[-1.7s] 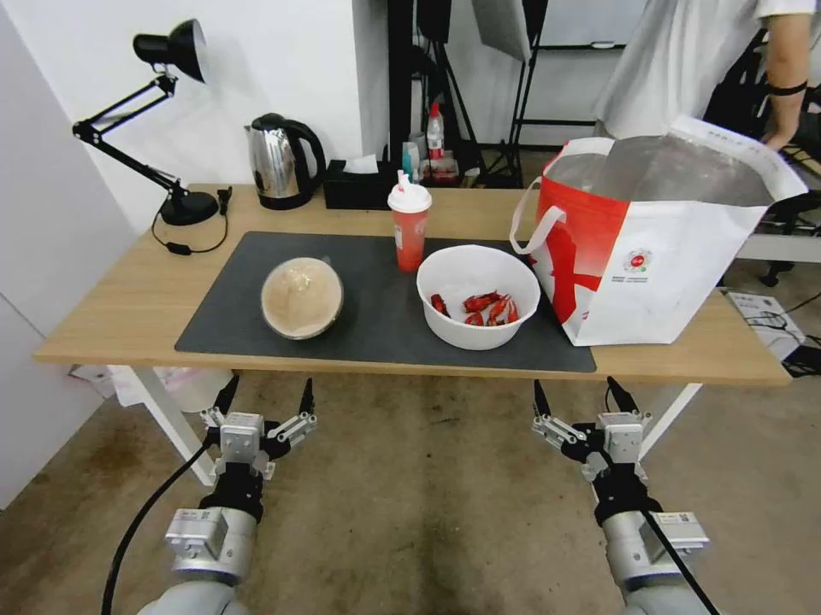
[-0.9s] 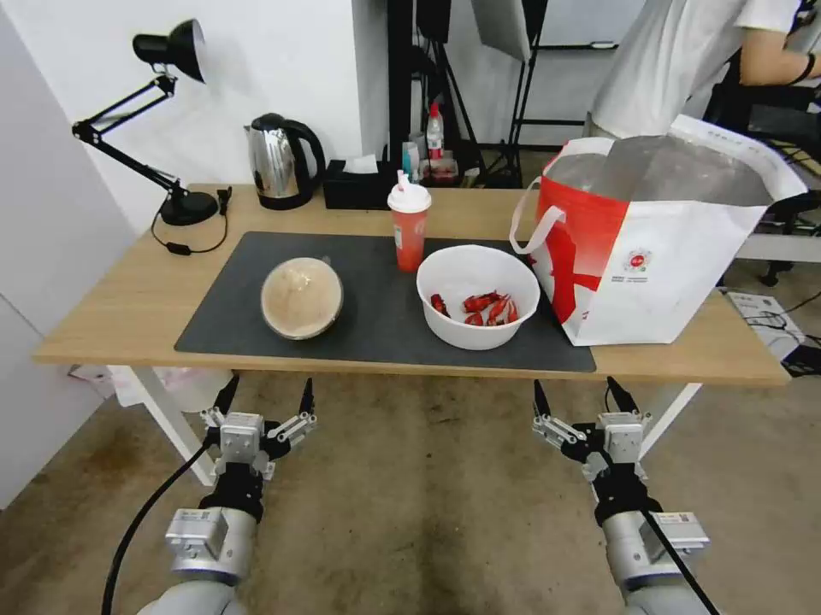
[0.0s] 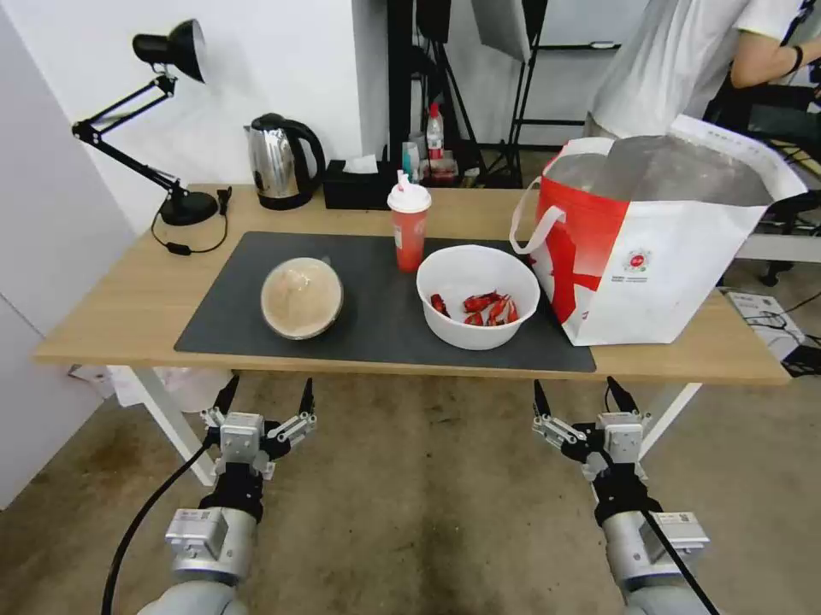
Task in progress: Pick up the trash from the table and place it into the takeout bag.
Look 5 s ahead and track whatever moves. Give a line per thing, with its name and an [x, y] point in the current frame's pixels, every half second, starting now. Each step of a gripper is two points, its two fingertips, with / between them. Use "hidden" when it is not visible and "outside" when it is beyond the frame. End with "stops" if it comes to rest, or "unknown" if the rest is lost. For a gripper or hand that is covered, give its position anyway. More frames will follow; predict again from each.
robot's left gripper: [240, 378]/[309, 381] [239, 374]/[308, 377] [216, 296]/[294, 299] [218, 288]/[297, 292] [233, 305]/[310, 313] [245, 311]/[319, 323] [256, 316]/[328, 330] [255, 319]/[329, 333] [259, 325]/[332, 338] stops
robot's right gripper: [607, 378]/[536, 381] [607, 374]/[537, 377] [623, 327]/[547, 331] [626, 309]/[549, 315] [628, 318]/[550, 324] [628, 317]/[549, 325] [572, 268]/[498, 284] [492, 267]/[429, 301] [495, 266]/[439, 297] [490, 272]/[438, 301] [475, 277]/[425, 308]

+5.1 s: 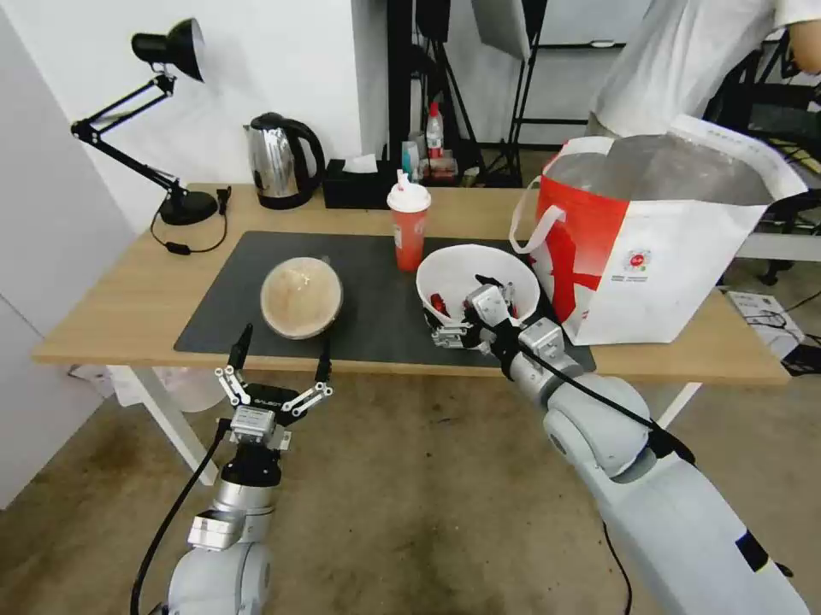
white bowl with crayfish shells: [477, 297] [477, 297] [477, 297] [484, 294] [486, 293] [481, 296] [479, 290] [477, 262] [476, 233] [480, 187] [503, 138]
robot's right gripper: [474, 278]/[424, 309] [469, 288]/[422, 318] [458, 294]/[420, 322] [444, 302]/[428, 313] [433, 309]/[433, 309] [430, 310]/[429, 310] [426, 290]/[426, 290] [423, 266]/[423, 267] [420, 237]/[420, 237] [425, 192]/[425, 193] [451, 135]/[451, 135]

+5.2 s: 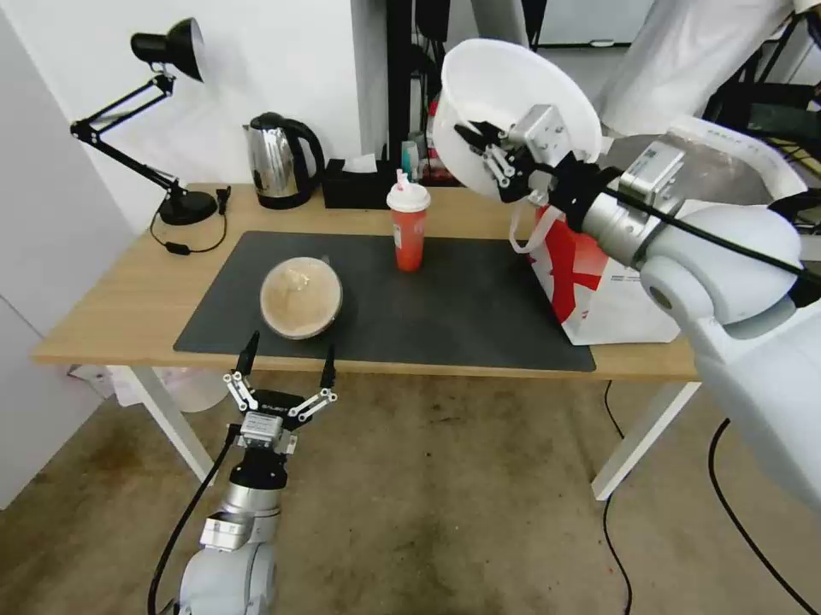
white bowl with crayfish shells: [516, 119] [555, 97] [605, 92] [637, 104] [653, 124] [657, 129] hidden hidden hidden hidden hidden
robot's right gripper: [461, 125]/[461, 125] [508, 92]/[508, 92] [556, 82]/[555, 82] [583, 106]/[583, 107] [600, 121]/[600, 122] [603, 127]/[602, 127] [614, 126]/[604, 131] [635, 120]/[588, 145] [649, 94]/[576, 136] [642, 75]/[551, 120] [628, 191]/[541, 213]

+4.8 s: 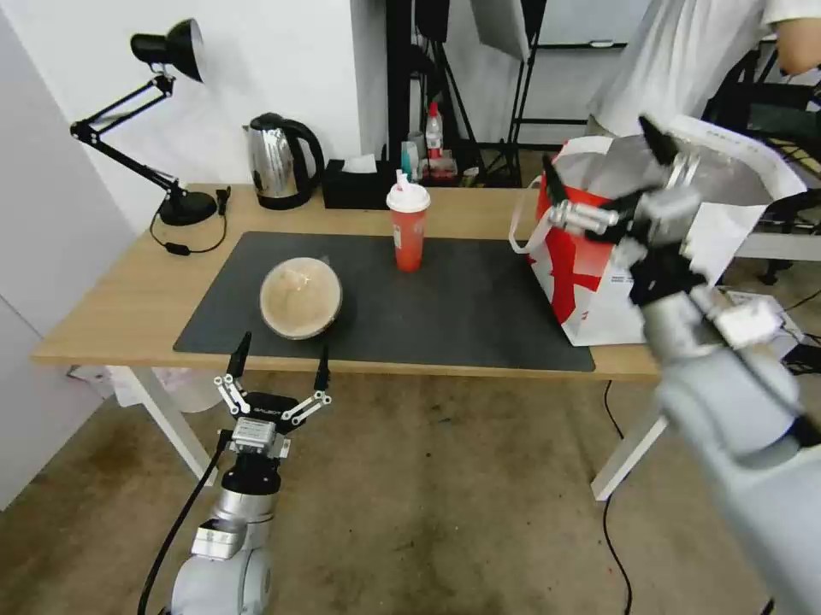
robot's left gripper: [252, 335]/[326, 348] [249, 335]/[324, 348] [251, 335]/[326, 349] [252, 337]/[327, 351] [237, 337]/[313, 349] [235, 337]/[312, 349] [237, 337]/[314, 349] [235, 340]/[313, 352] [236, 347]/[315, 360] stops
robot's right gripper: [632, 142]/[541, 176] [611, 256]/[531, 271] [592, 323]/[516, 336] [593, 335]/[516, 347] [589, 337]/[511, 349] [585, 335]/[507, 348] [581, 325]/[502, 341] [561, 290]/[485, 311] [519, 281]/[456, 304] [500, 269]/[441, 293] [484, 247]/[428, 270]

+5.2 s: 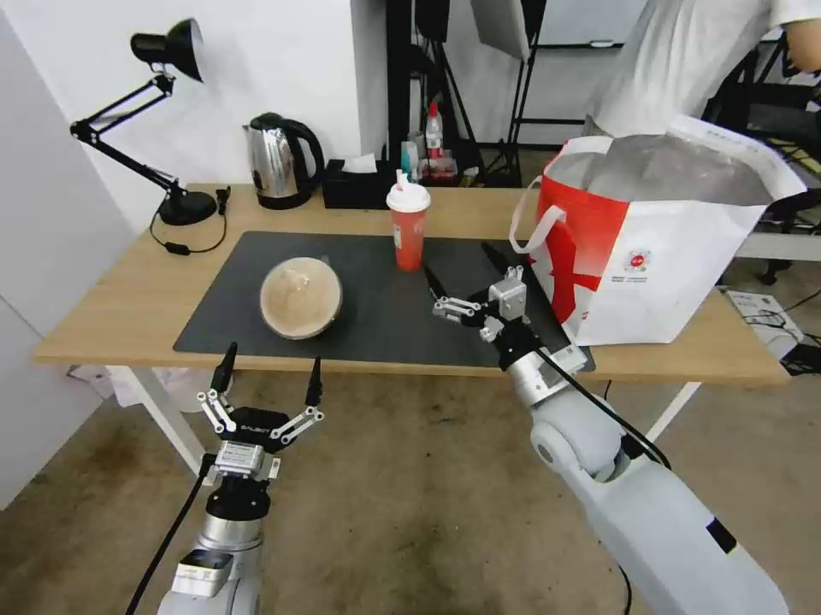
robot's right gripper: [478, 243]/[423, 266] [456, 239]/[404, 260] [451, 236]/[401, 255] [445, 220]/[396, 240] [443, 213]/[396, 233] [439, 211]/[393, 231] [440, 213]/[395, 233] [433, 212]/[388, 232] [429, 210]/[385, 230] [422, 206]/[379, 225] [422, 209]/[379, 228]

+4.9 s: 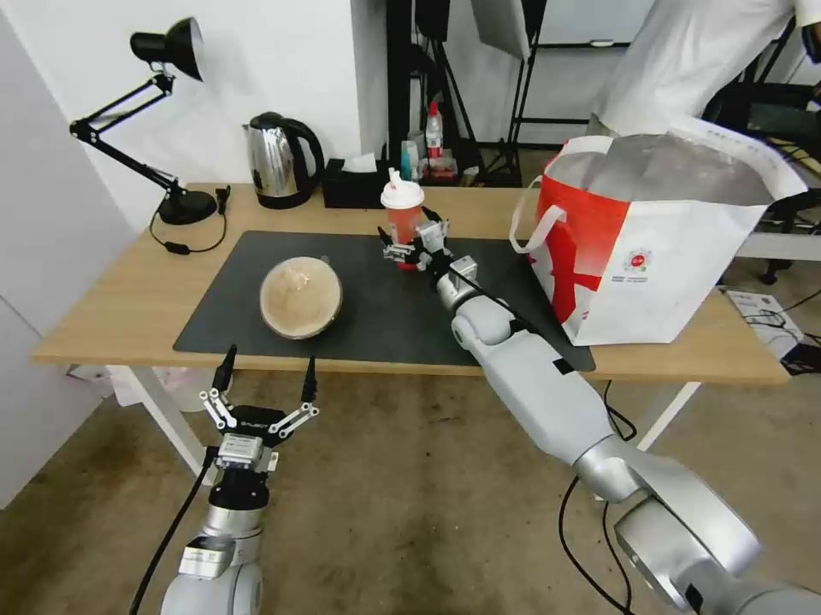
red cup with white lid: [404, 220] [407, 222] [409, 223] [409, 222] [409, 222] [420, 199] [430, 176] [451, 144] [510, 76] [578, 49] [623, 68]
robot's right gripper: [422, 209]/[379, 228] [423, 211]/[381, 230] [434, 208]/[392, 227] [435, 208]/[394, 226] [421, 217]/[396, 228] [412, 223]/[401, 228] [420, 212]/[418, 213] [455, 131]/[452, 132] [512, 44]/[509, 46] [593, 39]/[589, 40] [631, 74]/[628, 75]

